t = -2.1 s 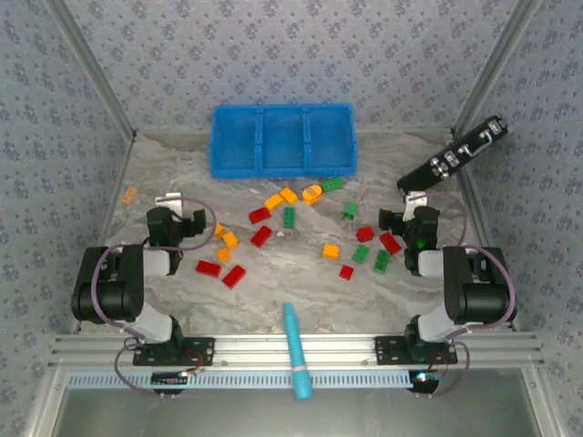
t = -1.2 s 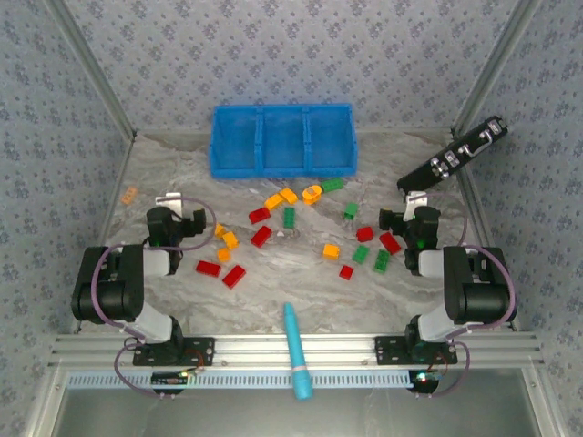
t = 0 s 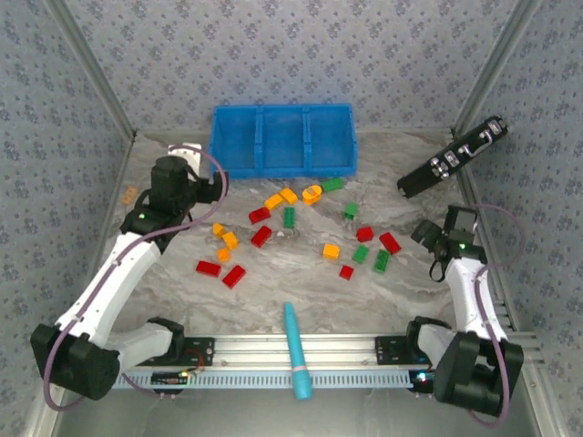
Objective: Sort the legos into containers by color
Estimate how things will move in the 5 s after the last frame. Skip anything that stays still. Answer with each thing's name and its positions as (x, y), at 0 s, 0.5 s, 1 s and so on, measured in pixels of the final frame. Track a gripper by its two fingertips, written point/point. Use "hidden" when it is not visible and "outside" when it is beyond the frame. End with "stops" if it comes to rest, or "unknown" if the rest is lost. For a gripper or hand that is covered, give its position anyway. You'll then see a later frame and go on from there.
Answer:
small green brick: hidden (428, 240) (428, 240) hidden hidden hidden hidden (325, 157) stops
robot's left gripper: (183, 170)/(220, 173) (178, 186)/(216, 191) (195, 186)/(228, 198) (204, 177)/(237, 196) (202, 176)/(236, 197) (200, 172)/(235, 193) (203, 172)/(236, 193) (209, 170)/(241, 194) (212, 171)/(244, 195) (213, 176)/(244, 201) (213, 178)/(244, 202)
robot's right gripper: (423, 233)/(450, 252) (423, 227)/(448, 242) (419, 228)/(442, 239) (426, 235)/(435, 238) (385, 166)/(395, 167) (328, 139)/(336, 136) (321, 142)/(335, 138) (322, 149)/(339, 149) (347, 202)/(370, 206) (379, 245)/(407, 250) (383, 244)/(410, 248)

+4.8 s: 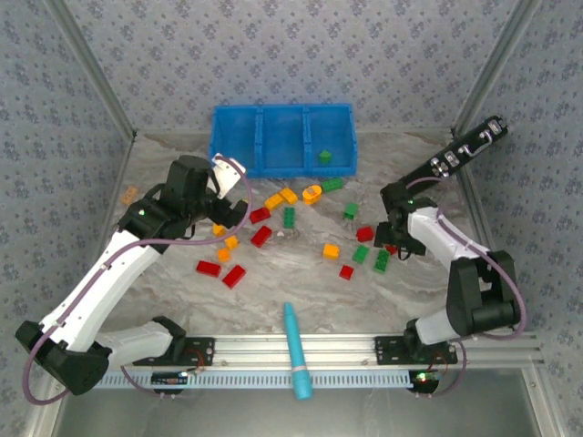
long red brick: (390, 243) (390, 243) (391, 243) hidden (312, 106) (283, 139) (281, 157) stops
robot's left gripper: (213, 176)/(244, 201) (214, 179)/(244, 204) (216, 180)/(245, 204) (199, 184)/(231, 207) (193, 184)/(227, 206) (188, 204)/(221, 221) (182, 229)/(216, 229) (197, 235)/(223, 227) (205, 237)/(224, 231) (210, 233)/(220, 230) (216, 163)/(226, 161)
robot's right gripper: (385, 244)/(413, 249) (382, 245)/(407, 248) (387, 245)/(397, 246) (374, 172)/(384, 172) (310, 112)/(319, 109) (283, 144)/(290, 141) (275, 147)/(288, 141) (283, 140)/(298, 132) (318, 156)/(336, 149) (354, 172)/(375, 169) (363, 227)/(384, 231)

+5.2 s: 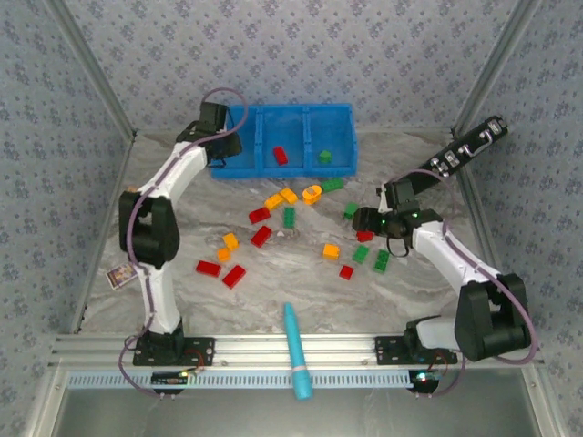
small yellow brick: hidden (247, 161) (250, 149) (250, 149) (250, 149) (250, 149) (250, 149) (250, 149) (250, 149) hidden hidden
small green brick: (351, 211) hidden (351, 211) (353, 210) hidden hidden (341, 162) (341, 162) hidden hidden hidden
robot's left gripper: (225, 149)/(235, 146) (232, 147)/(247, 143) (224, 132)/(242, 128) (191, 177)/(213, 175) (188, 247)/(207, 238) (193, 278)/(209, 263) (196, 280)/(210, 262) (198, 281)/(211, 263) (198, 282)/(206, 272) (206, 244)/(213, 237) (248, 176)/(255, 170)
robot's right gripper: (357, 221)/(378, 225) (347, 209)/(368, 214) (343, 205)/(361, 210) (349, 205)/(358, 207) (349, 151)/(358, 152) (330, 133)/(340, 133) (322, 135)/(338, 135) (321, 147)/(340, 145) (342, 178)/(362, 174) (359, 229)/(380, 231) (363, 247)/(385, 252)

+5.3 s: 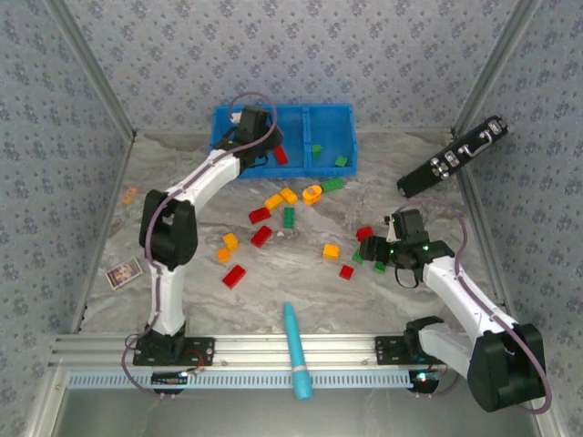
square red brick: (364, 234) (364, 234) (364, 234) (365, 234) (365, 235) (365, 236) hidden hidden hidden hidden (293, 157)
robot's left gripper: (267, 141)/(275, 136) (283, 132)/(295, 123) (281, 132)/(296, 122) (258, 97)/(279, 92) (201, 153)/(226, 154) (185, 200)/(210, 200) (187, 233)/(210, 230) (192, 260)/(214, 253) (200, 272)/(221, 265) (208, 283)/(230, 279) (218, 271)/(242, 269)
robot's right gripper: (364, 249)/(386, 254) (365, 235)/(387, 240) (364, 234)/(387, 238) (353, 227)/(379, 228) (352, 230)/(376, 229) (358, 233)/(371, 232) (364, 199)/(377, 198) (336, 117)/(350, 114) (281, 124)/(293, 120) (275, 147)/(287, 142) (270, 159)/(287, 152)

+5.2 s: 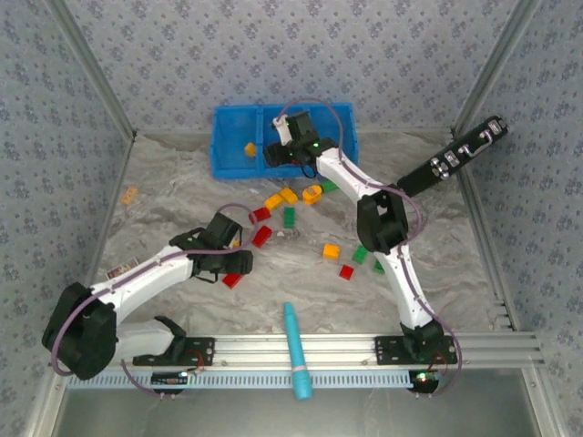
long red brick: (234, 276) (235, 277) (237, 276) (249, 264) (277, 198) hidden hidden (278, 163) stops
robot's left gripper: (222, 262)/(246, 264) (229, 269)/(253, 274) (233, 275)/(248, 277) (238, 276)/(248, 278) (276, 195)/(285, 197) (281, 153)/(289, 156) (274, 148)/(287, 151) (273, 147)/(291, 151) (274, 118)/(295, 125) (243, 157)/(265, 165) (224, 202)/(246, 209)
robot's right gripper: (269, 154)/(287, 146) (269, 137)/(289, 125) (281, 137)/(304, 125) (313, 151)/(341, 138) (341, 186)/(369, 182) (331, 233)/(357, 230) (333, 258)/(360, 256) (332, 263)/(357, 261) (339, 269)/(359, 270) (348, 270)/(359, 270) (345, 241)/(355, 240)

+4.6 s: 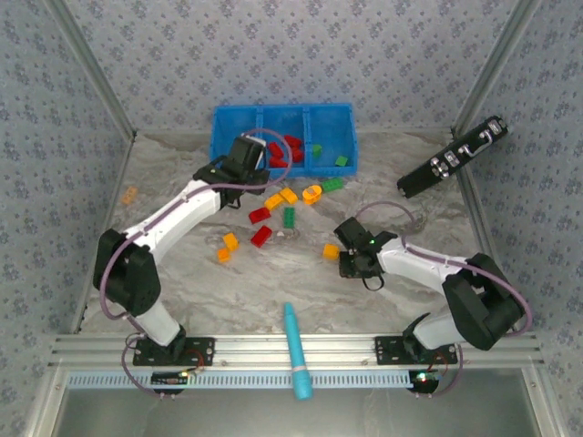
robot's left gripper: (237, 169)/(260, 176) (224, 207)/(246, 215) (227, 228)/(249, 236) (232, 241)/(254, 247) (234, 247)/(256, 252) (237, 250)/(259, 255) (243, 239)/(265, 247) (249, 232)/(269, 243) (261, 238)/(271, 243) (260, 236)/(268, 240) (271, 162)/(280, 167)
robot's right gripper: (347, 270)/(356, 270) (347, 228)/(356, 226) (335, 163)/(345, 160) (300, 127)/(308, 124) (279, 139)/(287, 135) (269, 146)/(283, 140) (281, 146)/(298, 135) (325, 149)/(348, 138) (352, 176)/(377, 169) (360, 217)/(383, 215) (368, 242)/(391, 247)

